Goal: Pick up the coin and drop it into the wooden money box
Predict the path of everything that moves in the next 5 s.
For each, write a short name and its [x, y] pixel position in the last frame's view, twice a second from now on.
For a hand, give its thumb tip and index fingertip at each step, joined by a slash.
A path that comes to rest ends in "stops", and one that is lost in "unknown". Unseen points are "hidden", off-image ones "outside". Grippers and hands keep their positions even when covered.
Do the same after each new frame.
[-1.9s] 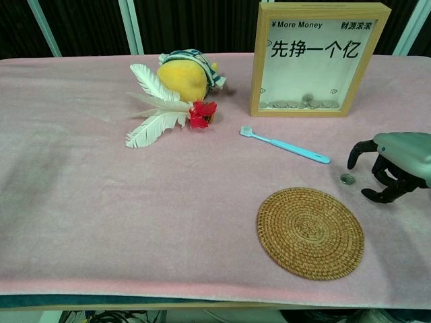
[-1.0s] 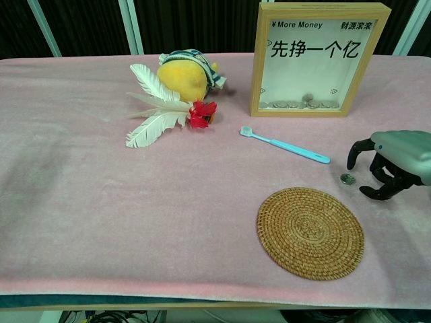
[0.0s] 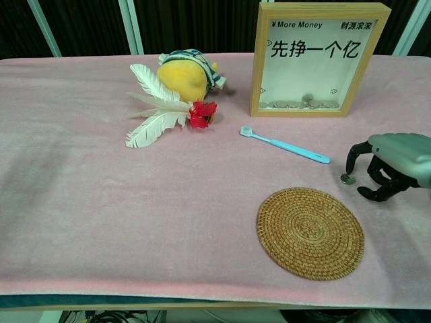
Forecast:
five-fingered robot hand: [358, 189]/[348, 173] [356, 189]/[346, 175] [355, 190]/[345, 177] [353, 190]/[344, 178] [351, 189]/[343, 179] [348, 184]/[344, 179] [348, 182]/[345, 178] [346, 178]/[344, 174] stops

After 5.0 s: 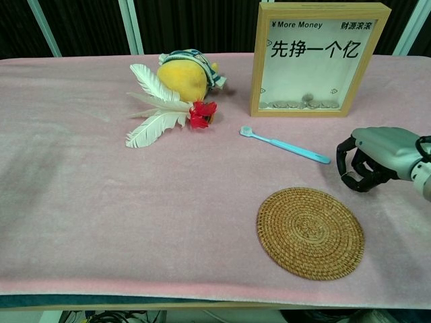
silver coin: [348, 176] [342, 157] [341, 78] hidden hidden [312, 0] [319, 1] [323, 4] [311, 45] [292, 104] [292, 104]
five-fingered robot hand: [343, 177]/[343, 174] [337, 159]/[337, 155] [336, 77]/[335, 73] outside outside outside outside [319, 3]/[323, 0] [321, 4]/[325, 1] outside outside

